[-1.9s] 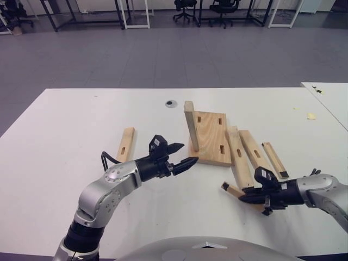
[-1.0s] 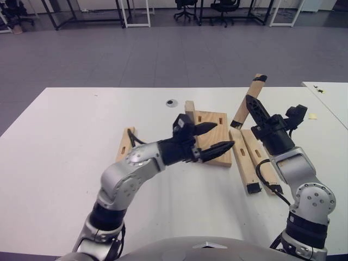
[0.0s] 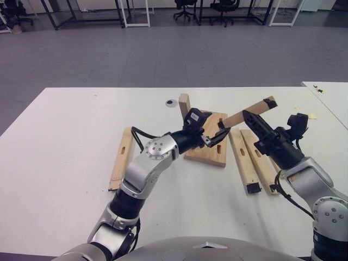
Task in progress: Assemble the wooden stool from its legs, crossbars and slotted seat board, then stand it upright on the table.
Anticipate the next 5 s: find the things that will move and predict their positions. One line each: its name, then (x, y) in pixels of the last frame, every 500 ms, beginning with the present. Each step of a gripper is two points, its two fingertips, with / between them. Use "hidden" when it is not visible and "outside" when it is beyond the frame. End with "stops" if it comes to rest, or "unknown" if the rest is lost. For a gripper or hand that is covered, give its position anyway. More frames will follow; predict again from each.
short wooden crossbar with black taped ends: (247, 113) (259, 139) (258, 141) (257, 141) (253, 141) (251, 141) (252, 141) (253, 142) (252, 142) (253, 143) (258, 145)
left gripper: (212, 113)/(230, 128) (210, 109)/(231, 123) (203, 109)/(223, 122) (203, 111)/(222, 124) (203, 112)/(222, 126) (204, 114)/(224, 127) (205, 114)/(224, 128) (205, 115)/(224, 129) (205, 115)/(224, 130) stops
right gripper: (243, 111)/(250, 113) (255, 137)/(261, 138) (254, 138)/(260, 139) (253, 139)/(259, 140) (248, 140)/(255, 140) (246, 139)/(253, 139) (247, 140)/(254, 139) (248, 141)/(255, 140) (248, 142)/(255, 141) (243, 149)/(253, 146) (238, 156)/(252, 151)

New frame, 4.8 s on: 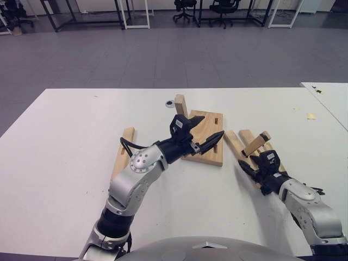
short wooden crossbar with black taped ends: (256, 145) (261, 146) (264, 148) (259, 146) (251, 151) (241, 168) (232, 181) (234, 173) (238, 133) (220, 110) (212, 115)
left gripper: (205, 116)/(224, 131) (207, 118)/(226, 133) (208, 119)/(228, 134) (209, 119)/(229, 135) (208, 121)/(228, 137) (204, 126)/(224, 141) (200, 129)/(219, 144) (197, 126)/(216, 140) (202, 110)/(220, 120) (209, 90)/(215, 91) (209, 99)/(214, 101)
right gripper: (238, 160)/(251, 156) (238, 151)/(255, 145) (238, 141)/(258, 134) (240, 127)/(259, 121) (239, 128)/(257, 122) (233, 152)/(248, 145) (228, 174)/(241, 166) (229, 177)/(241, 170) (236, 139)/(245, 133) (217, 118)/(227, 109) (211, 121)/(220, 109)

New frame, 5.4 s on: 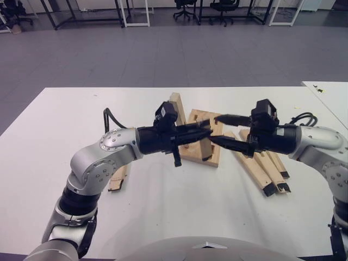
short wooden crossbar with black taped ends: (205, 141) (211, 147) (215, 152) (231, 143) (250, 137) (259, 139) (256, 144) (255, 146) (256, 143) (254, 119) (251, 96)
slotted wooden stool leg with black taped end: (249, 163) (249, 163) (249, 163) (249, 163) (249, 163) (249, 163) (250, 163) (249, 165) (246, 163) (239, 135) (232, 108)
left gripper: (210, 121)/(213, 131) (217, 130)/(218, 140) (217, 133)/(219, 143) (209, 111)/(216, 129) (199, 99)/(211, 112) (194, 93)/(208, 103) (193, 93)/(207, 103) (193, 93)/(208, 102) (192, 90)/(207, 98) (191, 78)/(206, 82) (190, 66)/(205, 67)
right gripper: (208, 138)/(214, 118) (204, 157)/(209, 142) (205, 154)/(208, 146) (222, 144)/(225, 140) (243, 135)/(248, 134) (252, 136)/(258, 136) (249, 141)/(256, 141) (243, 149)/(252, 148) (238, 153)/(248, 151) (232, 135)/(245, 129) (226, 117)/(241, 108)

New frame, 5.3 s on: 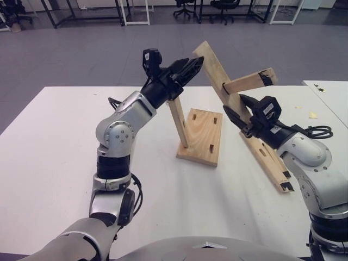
short wooden crossbar with black taped ends: (250, 82) (247, 88) (243, 93) (229, 117) (218, 149) (210, 154) (212, 157) (212, 157) (215, 150) (217, 127) (214, 117)
slotted wooden stool leg with black taped end: (227, 92) (217, 89) (213, 86) (206, 94) (211, 115) (208, 120) (210, 123) (210, 124) (218, 121) (232, 107) (236, 120)
left gripper: (190, 59)/(204, 57) (199, 53)/(208, 51) (201, 50)/(208, 47) (201, 60)/(207, 61) (219, 86)/(222, 92) (220, 95)/(222, 102) (223, 99)/(226, 107) (224, 100)/(227, 107) (215, 77)/(220, 92) (185, 18)/(201, 31) (134, 82)/(151, 82)
right gripper: (223, 106)/(239, 95) (217, 105)/(233, 95) (213, 111)/(234, 97) (226, 136)/(240, 111) (224, 110)/(225, 93) (225, 79)/(220, 70) (201, 93)/(205, 82) (201, 94)/(206, 83) (212, 89)/(217, 80) (236, 74)/(248, 69) (255, 88)/(263, 89)

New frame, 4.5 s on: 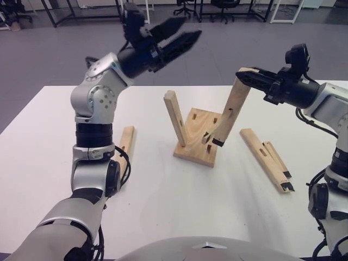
short wooden crossbar with black taped ends: (217, 127) (214, 117) (217, 121) (223, 121) (224, 122) (221, 124) (218, 124) (216, 124) stops
slotted wooden seat board: (200, 137) (200, 137) (198, 137) (206, 136) (210, 136) (208, 136) (205, 136) (202, 135) stops
slotted wooden stool leg: (177, 119) (177, 119) (176, 119) (190, 122) (199, 125) (196, 126) (193, 126) (191, 126) stops
slotted wooden stool leg with black taped end: (232, 107) (236, 120) (240, 126) (248, 122) (251, 121) (248, 122) (245, 123) (243, 121) stops
left gripper: (185, 18)/(201, 31) (134, 82)/(151, 82) (154, 84)/(172, 85) (160, 80)/(179, 81) (170, 78)/(189, 80) (182, 80)/(202, 85) (176, 74)/(195, 83) (171, 67)/(191, 77) (179, 77)/(198, 86) (182, 74)/(201, 86) (182, 71)/(201, 84)
right gripper: (236, 74)/(248, 69) (255, 88)/(263, 89) (264, 98)/(272, 101) (267, 93)/(278, 95) (263, 93)/(276, 95) (259, 96)/(273, 98) (256, 98)/(270, 100) (253, 96)/(267, 98) (249, 96)/(263, 98) stops

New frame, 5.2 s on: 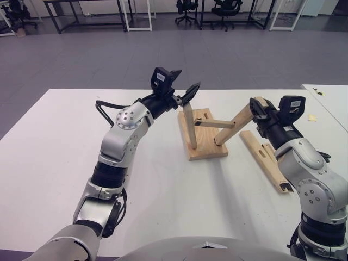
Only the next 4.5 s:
short wooden crossbar with black taped ends: (214, 123) (216, 123) (218, 121) (220, 119) (223, 116) (224, 116) (225, 117) (226, 118) (227, 121) (230, 123)
slotted wooden seat board: (202, 134) (203, 133) (203, 132) (205, 130) (206, 128) (207, 128) (208, 129) (208, 129) (210, 130) (211, 131)
slotted wooden stool leg: (190, 125) (191, 124) (194, 123) (196, 121) (199, 120) (201, 119) (202, 119) (202, 120) (205, 122) (208, 124)
slotted wooden stool leg with black taped end: (241, 121) (242, 120) (243, 119) (245, 116) (246, 114) (248, 113) (249, 114) (249, 114) (251, 116) (252, 117)
left gripper: (182, 70)/(200, 83) (184, 69)/(202, 82) (187, 68)/(206, 81) (191, 67)/(210, 81) (195, 66)/(214, 80) (197, 65)/(216, 79) (197, 64)/(216, 78) (198, 66)/(217, 80) (204, 68)/(223, 82) (208, 68)/(227, 82)
right gripper: (251, 98)/(265, 99) (246, 105)/(262, 105) (239, 110)/(251, 108) (230, 115)/(235, 109) (221, 119)/(219, 109) (217, 121)/(213, 111) (217, 121)/(214, 113) (216, 121)/(215, 114) (217, 123)/(216, 117) (216, 127)/(216, 121)

